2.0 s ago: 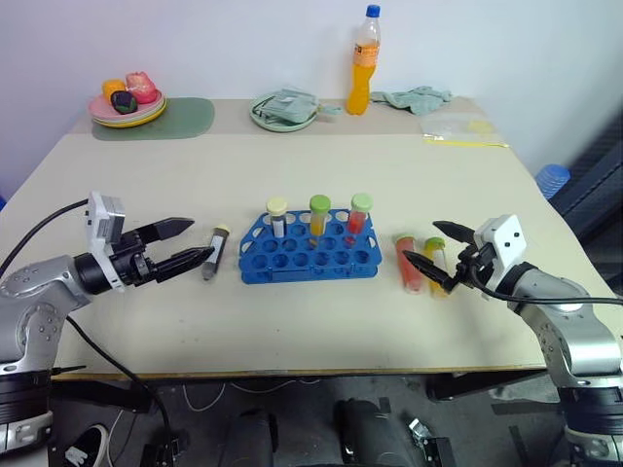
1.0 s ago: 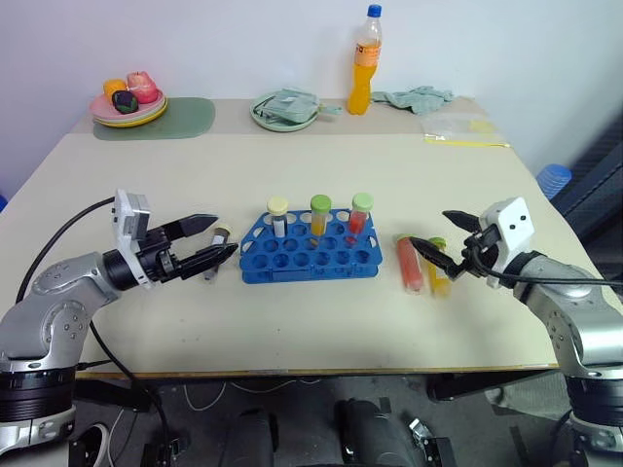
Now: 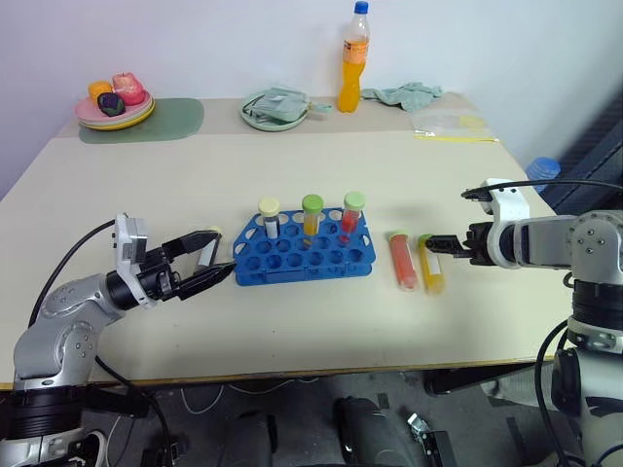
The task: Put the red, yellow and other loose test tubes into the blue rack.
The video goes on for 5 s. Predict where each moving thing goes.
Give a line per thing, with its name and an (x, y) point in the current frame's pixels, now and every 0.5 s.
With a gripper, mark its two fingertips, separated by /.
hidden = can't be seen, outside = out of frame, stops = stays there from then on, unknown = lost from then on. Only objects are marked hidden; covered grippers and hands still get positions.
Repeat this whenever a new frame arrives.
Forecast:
red test tube with light green cap: (404, 261) (404, 261) (404, 261) (404, 261) (401, 260) (397, 259) (393, 248) (416, 181) (395, 192) (364, 212) (355, 228)
left gripper: (219, 233)/(237, 264) (223, 222)/(242, 251) (230, 224)/(249, 255) (234, 224)/(254, 258) (239, 237)/(258, 273) (245, 250)/(262, 289) (247, 247)/(263, 288) (239, 250)/(253, 290) (232, 252)/(245, 292) (225, 255)/(236, 294) (228, 252)/(237, 291)
right gripper: (424, 242)/(432, 244) (385, 229)/(392, 233) (381, 243)/(388, 245) (378, 257)/(386, 258) (378, 257)/(386, 257) (379, 259)/(387, 257) (384, 248)/(391, 244) (403, 182)/(417, 181) (381, 192)/(403, 191) (350, 214)/(375, 209) (344, 229)/(366, 224)

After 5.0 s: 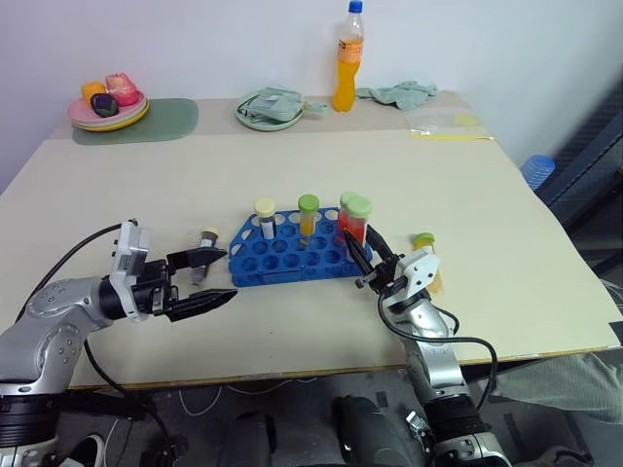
red test tube with light green cap: (355, 228) (350, 226) (352, 243) stops
yellow test tube with green cap: (427, 263) (427, 263) (427, 263) (427, 263) (427, 263) (427, 263) (427, 263) (428, 259) (410, 157) (357, 173) (316, 191)
left gripper: (228, 252)/(237, 291) (233, 246)/(244, 285) (237, 239)/(249, 278) (242, 237)/(256, 276) (249, 239)/(263, 277) (254, 245)/(271, 285) (259, 241)/(279, 279) (261, 233)/(283, 272) (263, 229)/(283, 267) (256, 229)/(273, 264) (238, 239)/(253, 275)
right gripper: (344, 229)/(366, 224) (339, 230)/(361, 224) (326, 239)/(367, 216) (370, 235)/(403, 216) (422, 230)/(429, 234) (404, 243)/(412, 239) (408, 248)/(417, 241) (414, 247)/(420, 235) (405, 144)/(417, 140) (352, 166)/(370, 161) (309, 186)/(331, 179)

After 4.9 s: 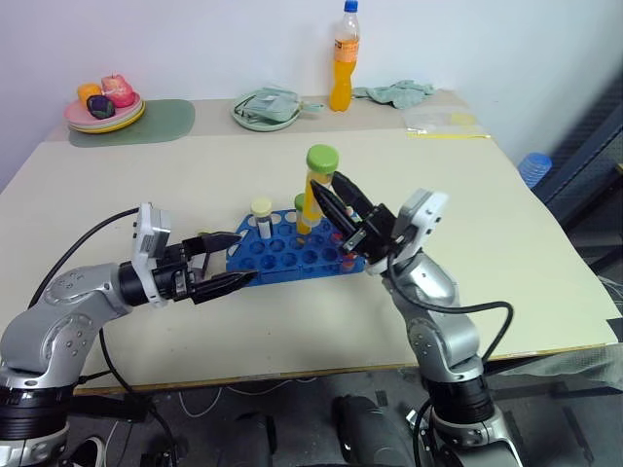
yellow test tube with green cap: (317, 185) (312, 218) (311, 227) (306, 235) (306, 244) (311, 248) (315, 248) stops
left gripper: (242, 236)/(258, 272) (218, 251)/(232, 288) (205, 262)/(216, 299) (199, 270)/(209, 309) (208, 253)/(221, 293) (219, 234)/(233, 271) (209, 223)/(215, 246) (200, 212)/(197, 221) (200, 218)/(196, 222) (218, 232)/(216, 239) (215, 244)/(210, 247)
right gripper: (311, 179)/(333, 172) (305, 216)/(325, 206) (303, 226)/(322, 215) (297, 234)/(316, 224) (294, 244)/(316, 225) (293, 255)/(321, 220) (314, 258)/(336, 215) (334, 262)/(352, 210) (341, 259)/(357, 206) (338, 254)/(357, 202) (339, 253)/(358, 201)

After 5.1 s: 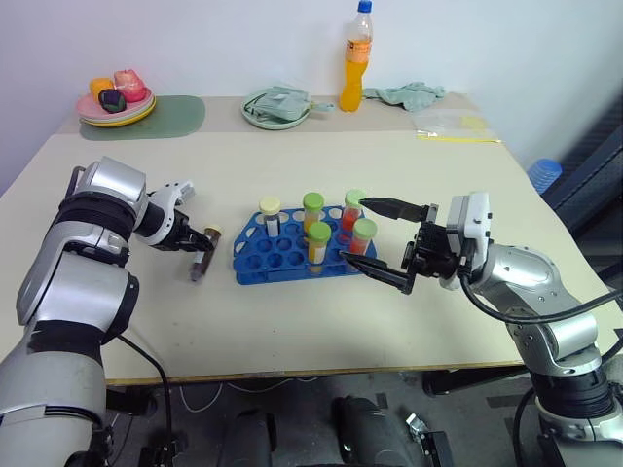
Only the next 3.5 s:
dark brown test tube with cream cap: (204, 253) (202, 171) (247, 201) (278, 228) (280, 242) (284, 245) (283, 247) (282, 250)
left gripper: (213, 246)/(207, 248) (209, 170)/(204, 175) (246, 196)/(253, 206) (272, 220)/(286, 235) (273, 235)/(287, 247) (271, 238)/(288, 251) (239, 236)/(255, 263) (207, 235)/(223, 275)
right gripper: (339, 253)/(358, 201) (343, 255)/(363, 206) (351, 259)/(372, 209) (358, 260)/(378, 210) (359, 257)/(382, 207) (360, 259)/(382, 210) (362, 271)/(382, 222) (363, 283)/(381, 234)

